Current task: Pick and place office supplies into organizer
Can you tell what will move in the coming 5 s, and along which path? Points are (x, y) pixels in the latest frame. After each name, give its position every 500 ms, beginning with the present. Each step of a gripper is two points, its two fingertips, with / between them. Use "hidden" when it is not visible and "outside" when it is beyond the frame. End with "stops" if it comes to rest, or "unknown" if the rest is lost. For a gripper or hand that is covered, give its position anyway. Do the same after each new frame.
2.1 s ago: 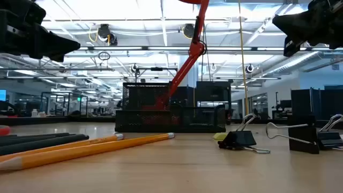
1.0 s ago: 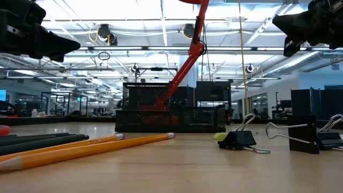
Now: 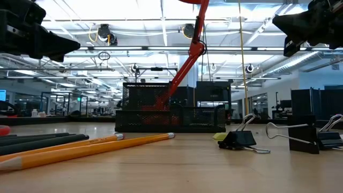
robot's left gripper: (80, 46)/(78, 45) (80, 46)/(78, 45) (80, 46)/(78, 45) (80, 46)/(78, 45) (80, 46)/(78, 45) (80, 46)/(78, 45) (80, 42)/(79, 41) (81, 32)/(79, 30) (81, 26)/(79, 24) (80, 19)/(78, 17) (80, 18)/(78, 16)
robot's right gripper: (275, 37)/(274, 38) (275, 37)/(274, 38) (275, 37)/(274, 38) (275, 37)/(274, 38) (275, 37)/(274, 38) (275, 37)/(274, 38) (275, 37)/(274, 38) (276, 29)/(275, 30) (276, 24)/(271, 28) (267, 8)/(255, 17) (235, 67)/(232, 65)

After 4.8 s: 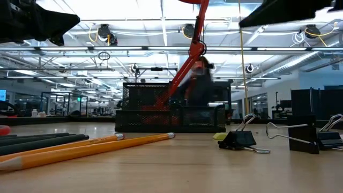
yellow eraser: (223, 137) (223, 137) (223, 137) (223, 137) (223, 137) (221, 133) (217, 125) (196, 85) (171, 65) (158, 76) (148, 94)
robot's right gripper: (245, 34)/(239, 35) (221, 101)/(218, 98) (226, 125)/(218, 122) (232, 140)/(223, 135) (231, 156)/(222, 150) (225, 152)/(220, 148) (216, 138)/(213, 137) (190, 88)/(189, 88) (162, 65)/(162, 66) (149, 79)/(151, 80) (132, 110)/(134, 109)

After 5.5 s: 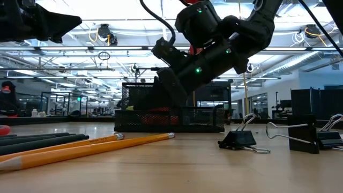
yellow eraser: (137, 111) (138, 119) (139, 127) stops
black binder clip: (330, 137) (330, 137) (330, 137) (330, 137) (330, 137) (329, 137) (325, 137) (324, 137) (291, 79) (232, 63) (167, 73)
robot's right gripper: (134, 117)/(136, 116) (134, 113)/(137, 111) (167, 45)/(167, 47) (245, 58)/(234, 61) (323, 107)/(297, 109) (334, 126)/(307, 125) (334, 139)/(306, 135) (319, 148)/(314, 147) (282, 75)/(282, 75) (224, 69)/(224, 69) (153, 57)/(153, 57)

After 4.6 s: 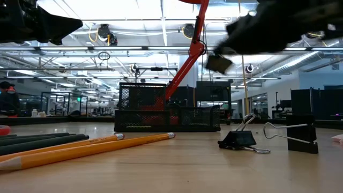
black binder clip: (219, 62) (154, 76) (146, 94) (152, 104) (155, 112) (155, 121) (155, 121) (158, 121) (159, 121) (161, 122) (162, 122)
black mesh desk organizer: (165, 110) (165, 110) (165, 110) (165, 110) (165, 110) (165, 110) (165, 110) (168, 110) (170, 110) (173, 110) (174, 110)
robot's right gripper: (208, 60)/(208, 60) (142, 67)/(142, 67) (144, 96)/(144, 96) (147, 101)/(147, 101) (151, 106)/(152, 106) (154, 99)/(154, 98) (187, 106)/(187, 106) (202, 121)/(202, 121) (203, 125)/(203, 125) (185, 84)/(185, 84) (208, 49)/(208, 49)

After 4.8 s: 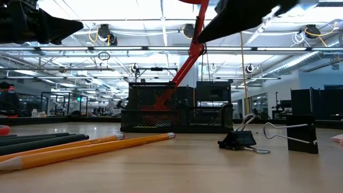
black binder clip: (241, 138) (241, 138) (241, 138) (241, 138) (239, 135) (206, 72) (173, 72) (154, 83) (154, 99) (155, 103) (153, 109)
robot's right gripper: (197, 49)/(197, 49) (225, 88)/(217, 86) (253, 113)/(229, 111) (248, 144)/(227, 138) (231, 135)/(229, 135) (198, 68)/(198, 68) (170, 51)/(170, 51) (151, 84)/(151, 84) (152, 99)/(152, 99) (154, 100)/(154, 100) (157, 105)/(157, 105)

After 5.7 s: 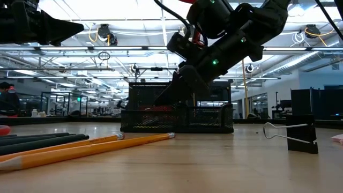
pink sticky note pad: (341, 139) (341, 139) (341, 139) (341, 139) (341, 139) (340, 138) (336, 135) (335, 135) (316, 116) (289, 88) (263, 61)
robot's right gripper: (153, 111)/(154, 109) (155, 60)/(156, 60) (218, 59)/(211, 61) outside/(300, 78) outside outside outside outside outside (332, 101)/(332, 100) (284, 55)/(284, 55)

